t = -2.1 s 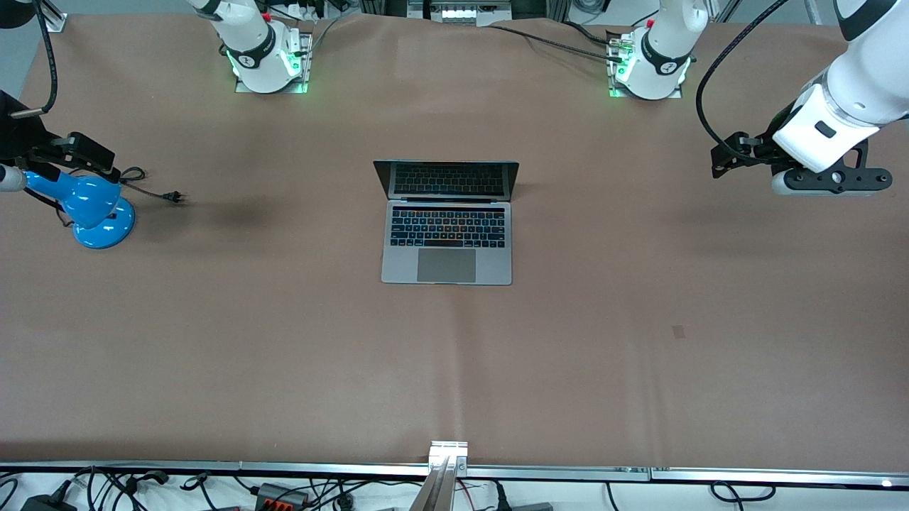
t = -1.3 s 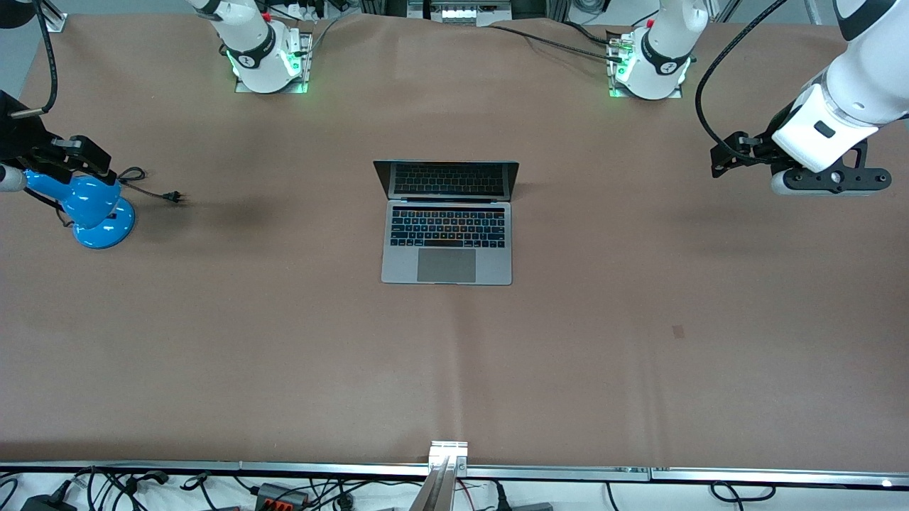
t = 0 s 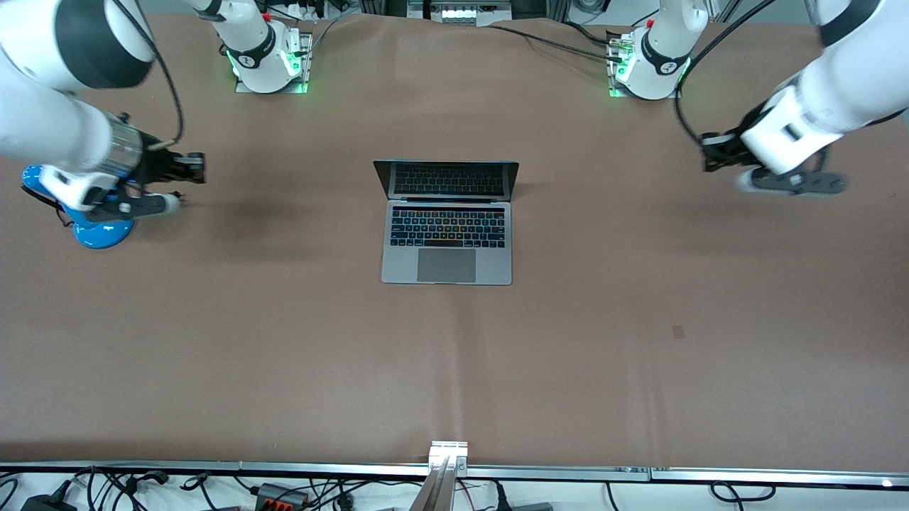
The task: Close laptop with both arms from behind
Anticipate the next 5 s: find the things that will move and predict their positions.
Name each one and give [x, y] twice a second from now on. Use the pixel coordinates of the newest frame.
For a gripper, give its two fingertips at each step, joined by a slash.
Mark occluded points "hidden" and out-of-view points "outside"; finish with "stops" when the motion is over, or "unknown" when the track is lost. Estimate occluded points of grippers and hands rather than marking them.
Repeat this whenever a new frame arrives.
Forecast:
silver laptop: [447, 223] [447, 223] [447, 223] [447, 223] [447, 223] [447, 227] [447, 233] [447, 238] stops
robot's left gripper: [709, 167]/[710, 167] [574, 168]/[574, 168] [532, 143]/[532, 143] [514, 138]/[515, 138] [508, 153]/[509, 153] [502, 169]/[502, 169] [501, 184]/[502, 184] [504, 203]/[505, 203] [505, 217]/[505, 217] [504, 236]/[505, 237] [503, 248]/[503, 248]
robot's right gripper: [198, 179]/[199, 178] [251, 162]/[251, 162] [311, 136]/[311, 135] [360, 131]/[361, 131] [393, 133]/[394, 133] [397, 146]/[397, 146] [399, 160]/[399, 160] [402, 187]/[402, 187] [401, 217]/[401, 217] [404, 232]/[404, 232] [399, 245]/[399, 245]

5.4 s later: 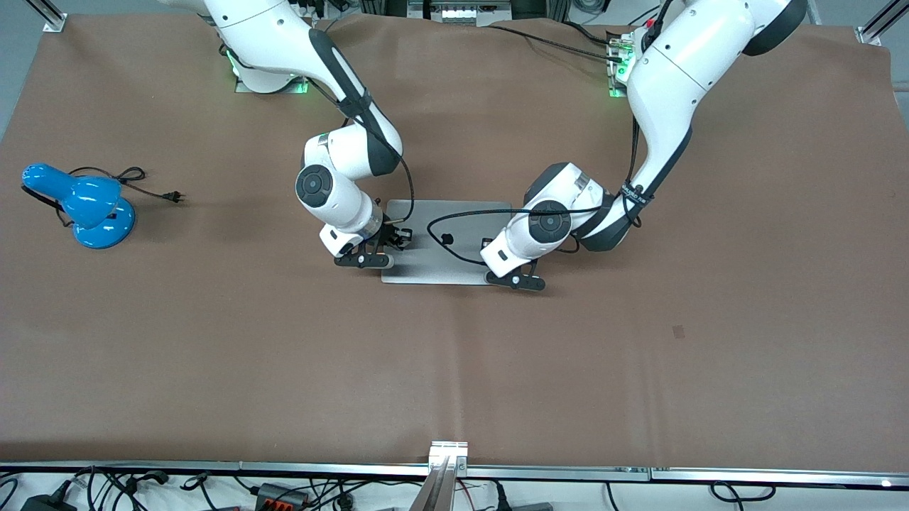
robot's left gripper: [500, 254]/[501, 254] [502, 260]/[503, 260] [538, 247]/[539, 247] [586, 226]/[586, 226] [660, 192]/[670, 193] [707, 187]/[751, 186] [726, 193]/[778, 189] stops
robot's right gripper: [399, 247]/[400, 247] [399, 247]/[400, 247] [393, 254]/[393, 254] [318, 244]/[318, 244] [216, 223]/[217, 223] [180, 229]/[212, 227] [66, 237]/[123, 240] [50, 238]/[105, 240] [58, 204]/[116, 205] [72, 164]/[127, 165] [69, 164]/[125, 166]

